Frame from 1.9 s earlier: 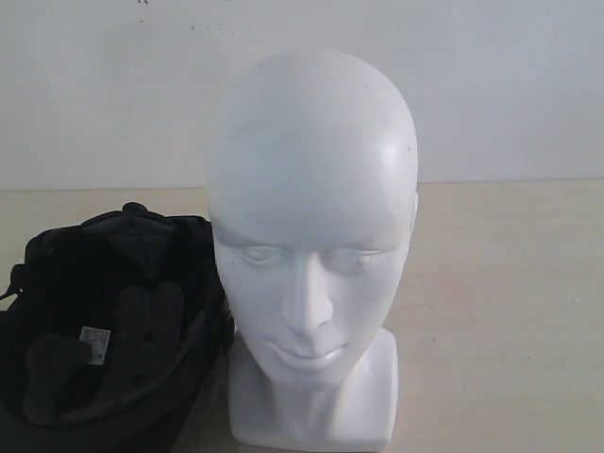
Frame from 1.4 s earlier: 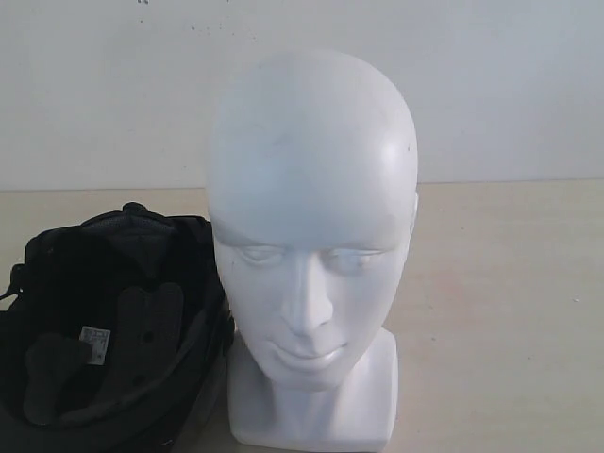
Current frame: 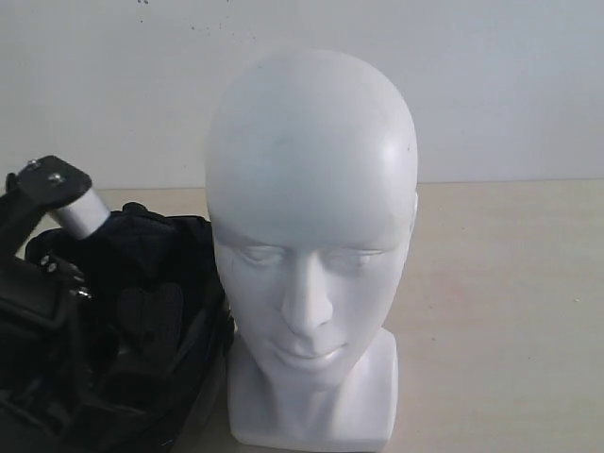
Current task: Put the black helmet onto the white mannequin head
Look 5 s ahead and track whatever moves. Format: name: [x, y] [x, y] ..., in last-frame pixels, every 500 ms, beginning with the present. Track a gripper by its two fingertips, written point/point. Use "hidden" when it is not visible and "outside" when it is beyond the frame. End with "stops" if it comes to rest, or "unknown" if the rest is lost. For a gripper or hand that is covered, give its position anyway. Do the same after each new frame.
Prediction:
black helmet with tinted visor: [106, 338] [106, 338] [106, 337] [103, 334] [85, 328] [57, 338] [54, 337] [57, 335] [61, 332] [52, 340] [23, 314]
robot's left gripper: [114, 327]/[153, 356] [164, 302]/[220, 333] [161, 316]/[216, 346] [166, 329]/[210, 352] [139, 350]/[161, 362] [84, 362]/[107, 373] [82, 343]/[132, 365] [105, 365]/[148, 385] [109, 377]/[141, 393] [91, 347]/[119, 357] [4, 327]/[35, 338]

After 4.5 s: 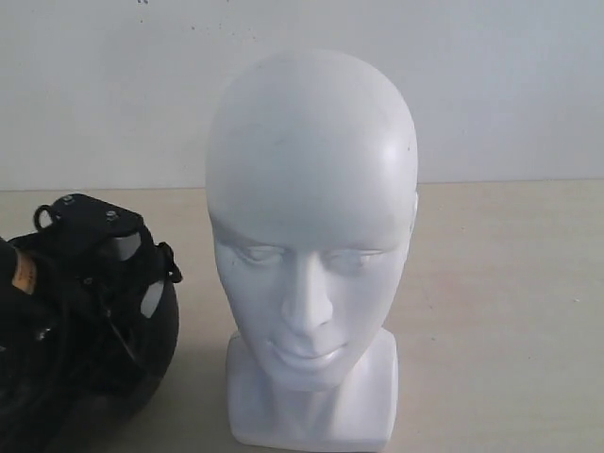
black helmet with tinted visor: [52, 340] [23, 314] [6, 270] [10, 197] [19, 118] [12, 75] [19, 83] [6, 21] hidden hidden hidden
robot's left gripper: [91, 347]/[119, 357] [4, 327]/[35, 338] outside outside outside stops

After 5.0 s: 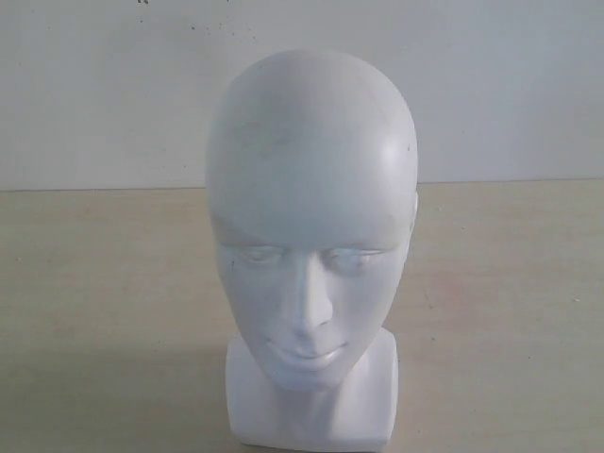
black helmet with tinted visor: hidden hidden hidden hidden hidden [388, 0] [391, 0] [411, 6] [422, 22] [418, 42] [411, 54]

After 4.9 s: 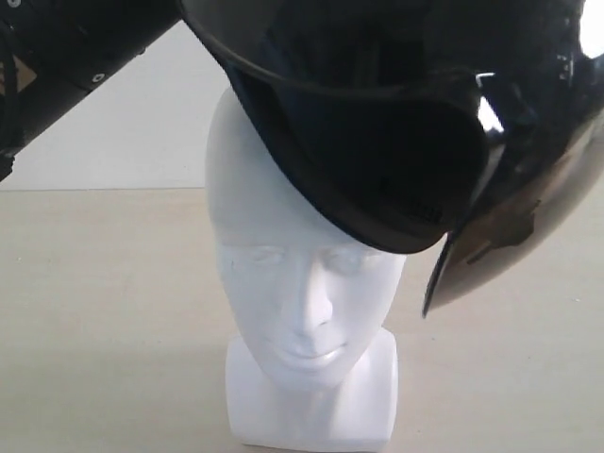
black helmet with tinted visor: [415, 59] [398, 43] [393, 55] [376, 59] [372, 80] [371, 80] [374, 85] [360, 90] [358, 106] [361, 136] [351, 142]
robot's left gripper: outside outside outside outside outside outside outside outside outside outside [190, 11]/outside

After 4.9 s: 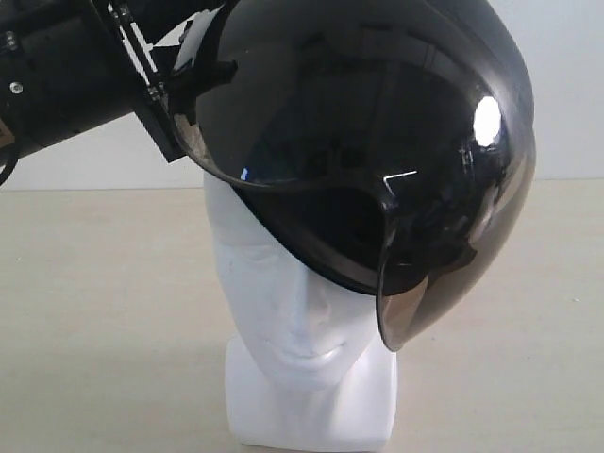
black helmet with tinted visor: [355, 141] [333, 148] [334, 148] [335, 148] [369, 137] [379, 134] stops
robot's left gripper: [196, 4]/outside [170, 37]/outside [171, 43]/outside [172, 48]/outside [137, 118]/[138, 114] [116, 144]/[118, 141] [88, 194]/[90, 191] [55, 176]/[56, 173] [21, 144]/[23, 142] [25, 158]/[27, 156] [7, 69]/[8, 67]
robot's right gripper: outside outside outside outside outside outside outside outside outside outside [569, 281]/[569, 281]

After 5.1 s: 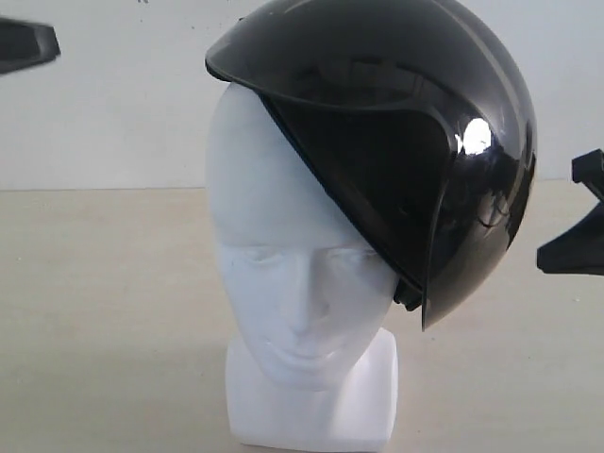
black helmet with tinted visor: [379, 134] [379, 134] [379, 134] [379, 134] [379, 134] [379, 134] [375, 131] [351, 116] [342, 110] stops
robot's left gripper: outside outside outside outside [93, 7]/[93, 5] [116, 6]/[116, 4] outside outside [167, 11]/[168, 8] [168, 32]/[169, 29] [166, 45]/[167, 42]
robot's right gripper: [538, 264]/[538, 264] [497, 217]/[497, 217] [491, 208]/[492, 208] [470, 222]/[470, 222] [480, 234]/[480, 235] [472, 221]/[472, 221] [468, 205]/[468, 205] [469, 167]/[469, 167] [466, 150]/[466, 150] [466, 134]/[466, 134] [466, 88]/[466, 89]

